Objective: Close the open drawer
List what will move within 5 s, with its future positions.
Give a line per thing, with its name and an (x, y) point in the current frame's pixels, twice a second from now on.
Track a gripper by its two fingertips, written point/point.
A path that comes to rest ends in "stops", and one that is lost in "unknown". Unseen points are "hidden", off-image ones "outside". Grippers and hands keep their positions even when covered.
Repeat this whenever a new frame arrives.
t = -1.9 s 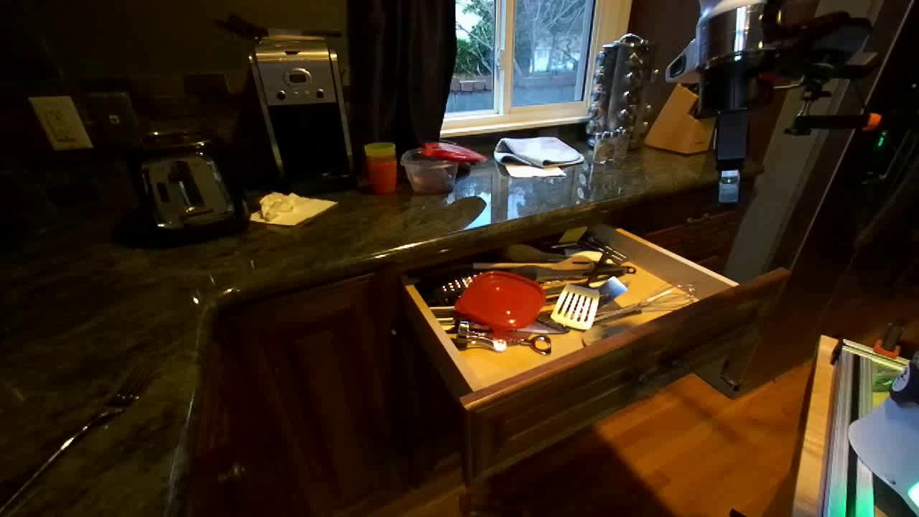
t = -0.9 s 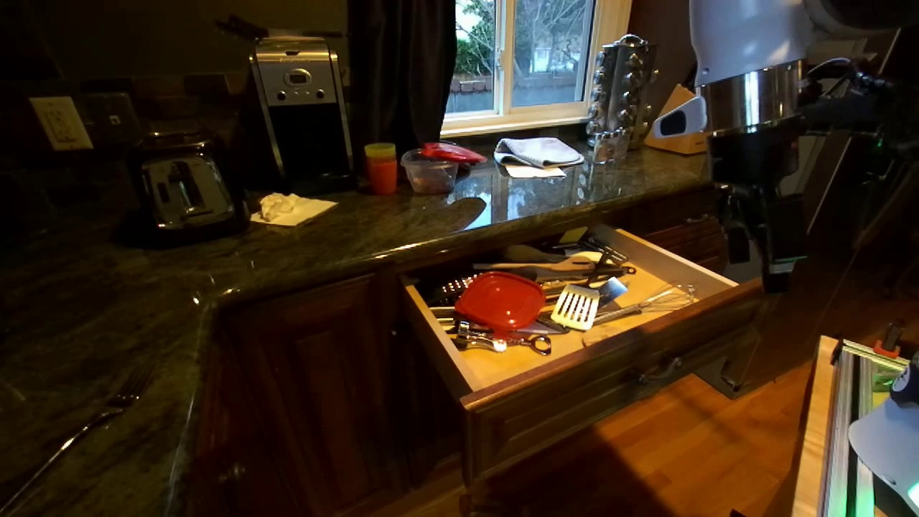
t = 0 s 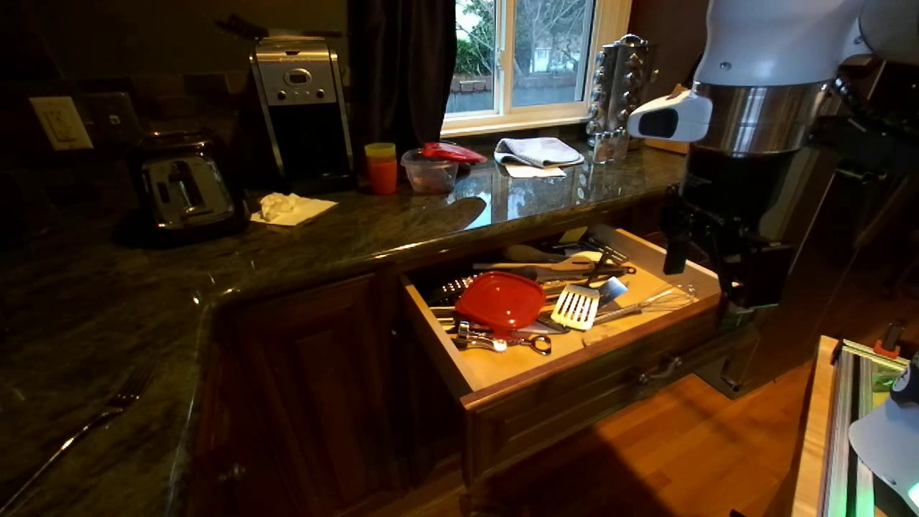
wooden utensil drawer: (583, 336) (583, 336) (583, 336) (583, 336) (582, 335) (574, 329) (557, 318) (545, 308) (538, 301) (534, 297) (530, 292)
gripper: (671, 273)/(719, 321) (604, 301)/(653, 352) (579, 320)/(625, 370) (568, 323)/(609, 372) (558, 312)/(593, 361) (547, 302)/(575, 352) (534, 288)/(555, 339) (528, 277)/(548, 327) (515, 248)/(528, 297) (511, 260)/(524, 307) (495, 254)/(506, 300)

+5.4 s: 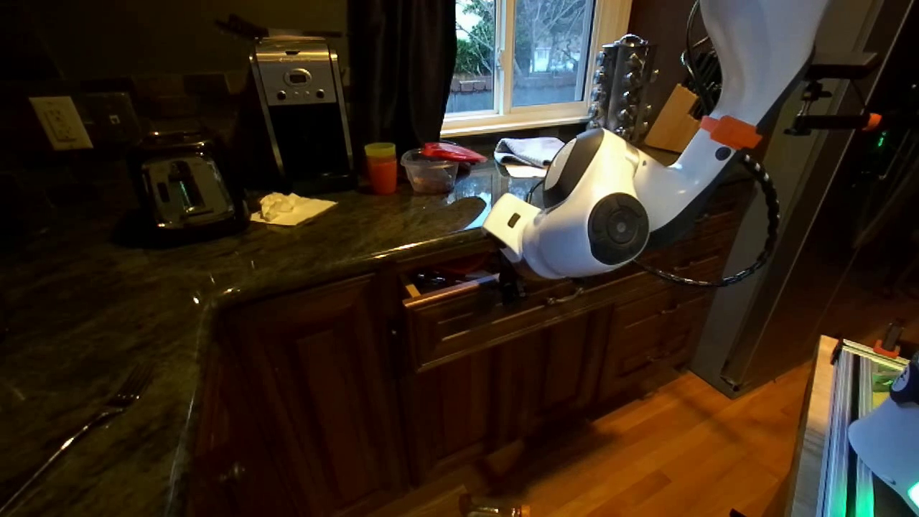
wooden utensil drawer: (527, 289) (520, 281) (515, 276) stops
gripper: (486, 239)/(493, 285) (484, 229)/(487, 274) (479, 216)/(479, 261) (485, 199)/(478, 245) (526, 187)/(516, 231) (566, 202)/(558, 235) (564, 203)/(555, 236) (572, 214)/(555, 237) (566, 233)/(546, 253) (566, 242)/(543, 260) (558, 243)/(531, 258)

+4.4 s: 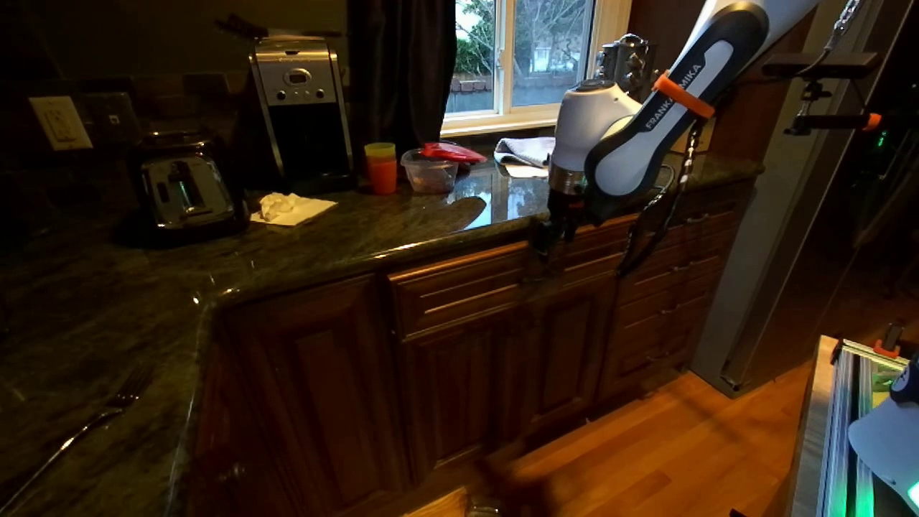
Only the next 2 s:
gripper: (566, 242)/(544, 261) (560, 244)/(534, 260) (550, 244)/(522, 257) (569, 224)/(546, 246) (603, 198)/(586, 224)

